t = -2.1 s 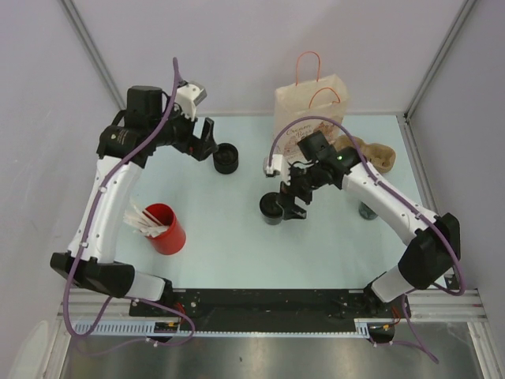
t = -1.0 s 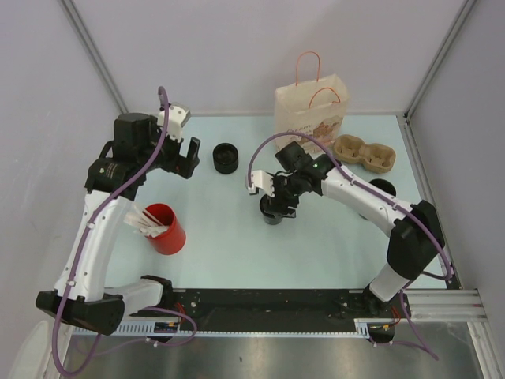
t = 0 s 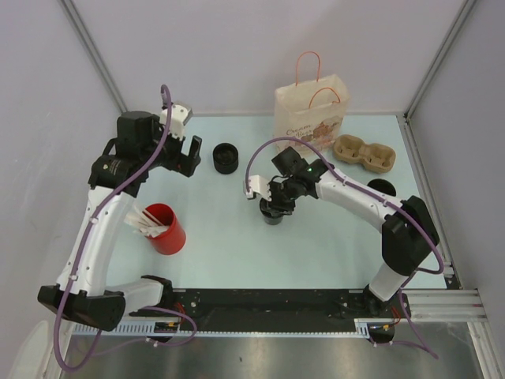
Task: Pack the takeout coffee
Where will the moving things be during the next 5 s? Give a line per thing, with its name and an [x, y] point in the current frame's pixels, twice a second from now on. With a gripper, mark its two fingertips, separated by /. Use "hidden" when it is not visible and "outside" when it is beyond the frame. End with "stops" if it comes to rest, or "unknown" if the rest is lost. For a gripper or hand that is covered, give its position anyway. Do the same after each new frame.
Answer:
black lidded coffee cup: [271, 208] [270, 208] [278, 201] [311, 175] [344, 149] [377, 140] [385, 138] stops
paper bag with orange handles: [310, 118] [310, 118] [310, 118] [310, 118] [310, 118] [310, 118] [310, 118] [310, 118] [310, 118] [308, 118] [294, 126]
robot's left gripper: [172, 145]/[199, 159] [173, 145]/[200, 159] [174, 146]/[200, 159] [182, 132]/[207, 148] [238, 101]/[257, 125] [286, 95]/[296, 125] [300, 102]/[307, 130] [299, 102]/[306, 125] [300, 111]/[303, 122] [300, 117]/[301, 119] [295, 125]/[295, 125]
robot's right gripper: [273, 215]/[272, 207] [273, 214]/[273, 209] [273, 213]/[272, 211] [294, 181]/[294, 180] [347, 143]/[349, 142] [380, 143]/[381, 142] [386, 143]/[387, 142] [381, 144]/[382, 143] stops

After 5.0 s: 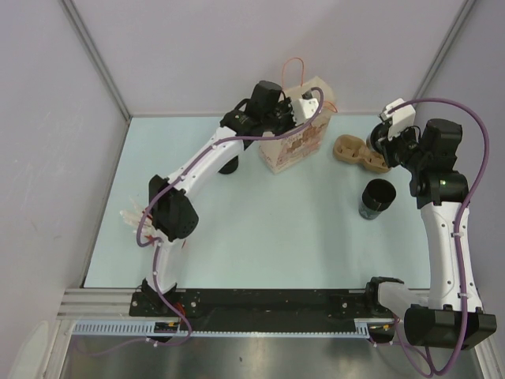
black lidded coffee cup: [381, 138] [381, 137] [383, 136] [376, 133] [350, 125] [313, 114] [283, 136] [282, 153] [285, 158] [288, 161] [287, 164]
paper bag with orange handles: [295, 126] [287, 134] [281, 152] [276, 168] [275, 177] [273, 179] stops
robot's left gripper: [295, 124]/[295, 124] [287, 129]/[287, 129] [274, 159]/[274, 159] [271, 167]/[271, 167] [270, 174]/[273, 179] [270, 155]/[286, 181] [228, 109]/[254, 133] [235, 112]/[258, 132] [243, 115]/[253, 123] [245, 118]/[250, 121] [239, 118]/[243, 120]
robot's right gripper: [378, 142]/[379, 141] [378, 141]/[379, 141] [380, 140]/[382, 140] [380, 140]/[381, 139] [341, 131]/[342, 130] [318, 108]/[319, 107] [285, 135]/[286, 134] [278, 150]/[279, 149] [278, 154]/[279, 153] [282, 160]/[283, 159] [283, 164]/[284, 163]

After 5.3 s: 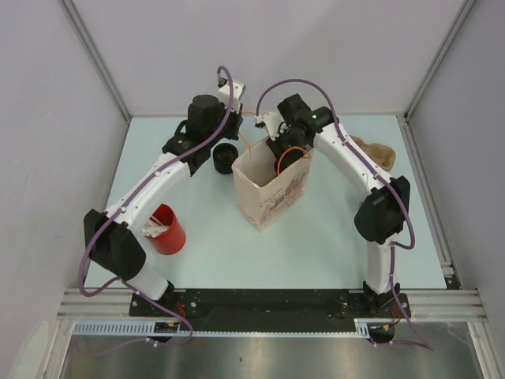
black lidded coffee cup: [287, 165] [288, 169] [289, 169] [289, 168] [290, 168] [290, 170] [289, 175] [289, 180] [288, 182] stops
robot's left gripper: [239, 118]/[242, 119] [238, 119]/[240, 120] [234, 121]/[234, 121] [234, 121]/[234, 121] [233, 122]/[233, 122] [229, 121]/[229, 121] [231, 118]/[231, 118] [236, 116]/[236, 116] [238, 117]/[238, 117] [238, 117]/[239, 117] [238, 116]/[245, 119]
robot's right gripper: [282, 169]/[282, 168] [283, 174]/[284, 174] [284, 175]/[285, 174] [284, 179]/[285, 178] [285, 177]/[285, 176] [286, 180]/[287, 180] [289, 189]/[289, 188] [289, 194]/[290, 193] [289, 196]/[292, 192] [284, 186]/[293, 174] [283, 163]/[295, 145]

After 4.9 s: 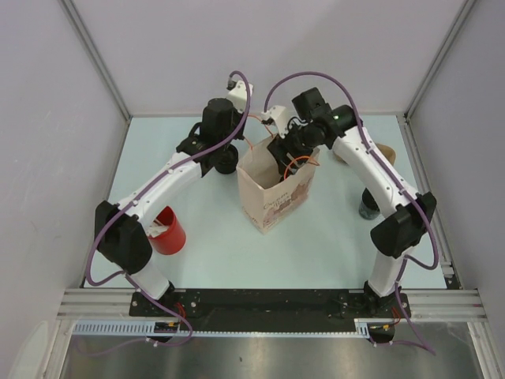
paper bag with orange handles: [276, 182] [275, 179] [271, 174] [270, 170] stops
robot's left gripper: [238, 117]/[243, 119] [243, 109]/[247, 111] [254, 103]/[254, 103] [268, 98]/[268, 98] [269, 92]/[277, 97] [224, 77]/[254, 93] [159, 134]/[185, 159] [173, 182]/[183, 214] [166, 201]/[173, 231] [164, 212]/[170, 238] [161, 215]/[165, 234]
robot's right gripper: [281, 172]/[292, 156] [299, 143]/[315, 126] [315, 145]/[331, 132] [321, 142]/[338, 131] [325, 142]/[342, 132] [324, 149]/[343, 136] [322, 157]/[341, 142] [319, 161]/[337, 145] stops

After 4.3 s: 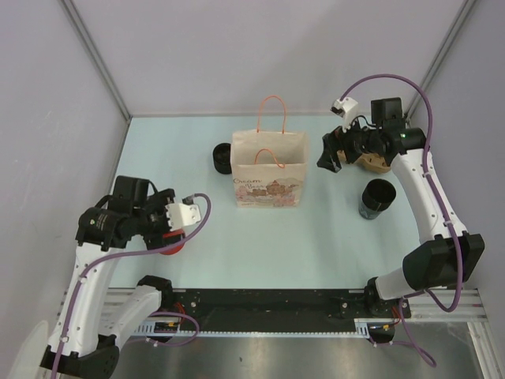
red cup of straws: [165, 229] [165, 229] [165, 229] [165, 229] [165, 229] [168, 218] [169, 213] stops
white wrapped straw: hidden hidden hidden hidden hidden [160, 209] [159, 204] [158, 199] [195, 146] [230, 131] [252, 136]
robot's left gripper: [163, 210]/[170, 238] [162, 215]/[167, 235] [161, 221]/[163, 229] [164, 222]/[164, 222] [165, 212]/[165, 212] [164, 191]/[164, 191] [158, 182]/[158, 182] [154, 177]/[154, 177] [182, 143]/[182, 143] [219, 129]/[219, 129] [232, 134]/[232, 134]
robot's right gripper: [318, 163]/[336, 148] [319, 163]/[337, 148] [319, 163]/[337, 148] [320, 163]/[338, 148] [320, 163]/[338, 148] [320, 163]/[338, 149] [320, 164]/[338, 149] [322, 163]/[339, 149] [327, 159]/[345, 147] [331, 157]/[350, 146] [332, 157]/[350, 146]

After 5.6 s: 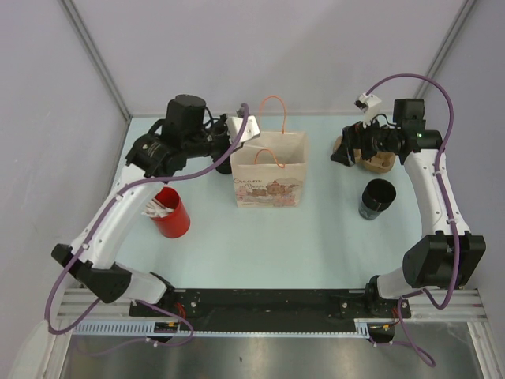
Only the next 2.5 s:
robot's left gripper: [244, 143]/[244, 143] [253, 145]/[253, 145] [252, 144]/[256, 153] [241, 125]/[255, 154] [167, 98]/[196, 115] [119, 93]/[153, 101]
robot's right gripper: [332, 157]/[350, 146] [332, 157]/[350, 146] [331, 158]/[349, 147] [330, 158]/[348, 147] [337, 152]/[356, 144] [382, 115]/[419, 106]

